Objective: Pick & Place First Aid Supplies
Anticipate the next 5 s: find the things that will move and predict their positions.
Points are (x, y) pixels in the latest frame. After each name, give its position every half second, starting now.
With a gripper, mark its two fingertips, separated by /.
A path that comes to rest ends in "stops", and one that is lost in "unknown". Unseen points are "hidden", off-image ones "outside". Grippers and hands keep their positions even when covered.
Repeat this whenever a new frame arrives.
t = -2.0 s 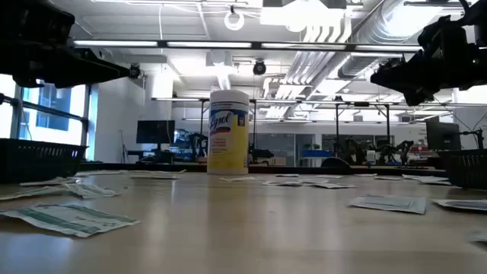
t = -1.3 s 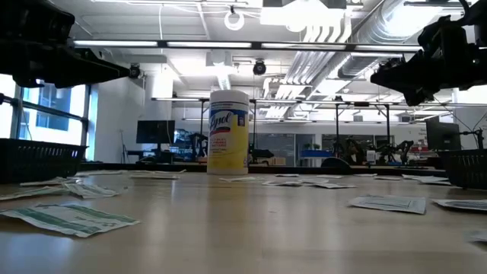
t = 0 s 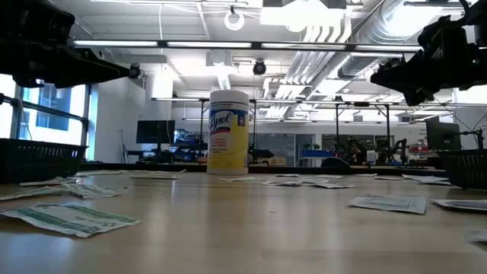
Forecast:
robot's right gripper: (370, 77)/(370, 77) (370, 78)/(370, 78) (370, 59)/(370, 59) (353, 60)/(353, 60) (330, 98)/(328, 102) (339, 168)/(337, 168) (338, 171)/(336, 171) (327, 172)/(327, 172) (327, 175)/(328, 174) (325, 181)/(326, 181) (324, 184)/(325, 184)

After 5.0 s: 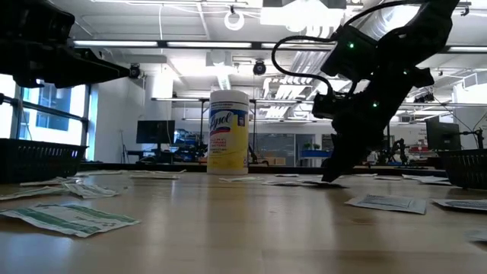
small white wipe packet: (328, 185) (333, 186) (345, 178) (407, 148) (469, 118) hidden hidden hidden hidden hidden hidden
robot's right gripper: (324, 184)/(325, 184) (328, 184)/(328, 184) (339, 168)/(339, 168) (400, 127)/(400, 127) (456, 103)/(456, 103) (482, 140)/(482, 140) (481, 134)/(480, 133) (362, 106)/(364, 108) (311, 163)/(315, 163) (305, 173)/(308, 173) (307, 184)/(311, 184)

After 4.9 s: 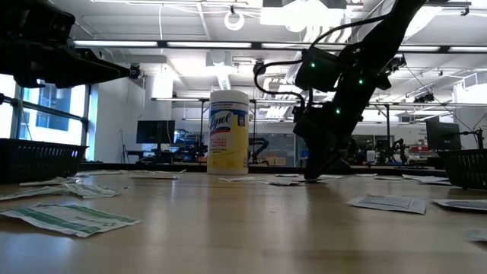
small white wipe packet: (310, 181) (315, 170) (320, 160) (429, 133) (480, 136) hidden hidden hidden hidden hidden hidden
robot's right gripper: (307, 184)/(311, 184) (309, 185)/(310, 185) (314, 149)/(314, 149) (410, 114)/(410, 114) (470, 126)/(470, 126) outside outside (355, 110)/(356, 110) (281, 160)/(282, 159) (272, 183)/(274, 181) (273, 172)/(274, 171)

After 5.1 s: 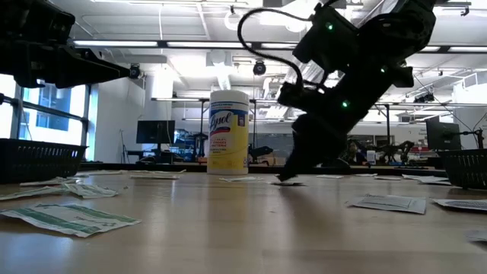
small square paper packet: (286, 183) (286, 183) (286, 183) (312, 154) (339, 125) (420, 111) hidden hidden hidden hidden hidden
robot's right gripper: (280, 179)/(282, 177) (280, 179)/(281, 178) (282, 185)/(284, 184) (291, 194)/(291, 194) (300, 141)/(300, 141) (417, 92)/(417, 92) outside outside outside (474, 122)/(474, 121) outside

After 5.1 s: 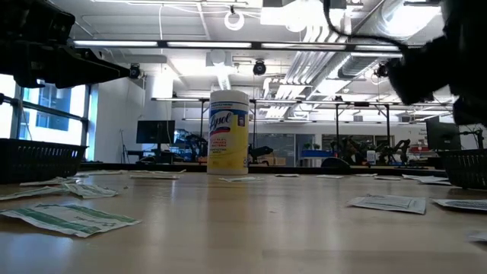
robot's right gripper: outside (479, 183)/(483, 187) outside outside outside outside outside outside (475, 188)/(475, 188) (474, 191)/(477, 193) (471, 198)/(475, 199)

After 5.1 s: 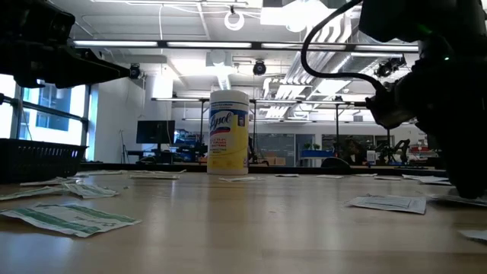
white packet with dark label: (464, 200) (469, 174) (475, 148) (480, 122) (484, 127) (485, 141) hidden hidden hidden hidden hidden
robot's right gripper: (474, 203)/(478, 204) (473, 206)/(474, 206) (470, 171)/(471, 171) outside outside outside outside outside (449, 118)/(452, 116) (431, 121)/(436, 119) (402, 142)/(411, 138)

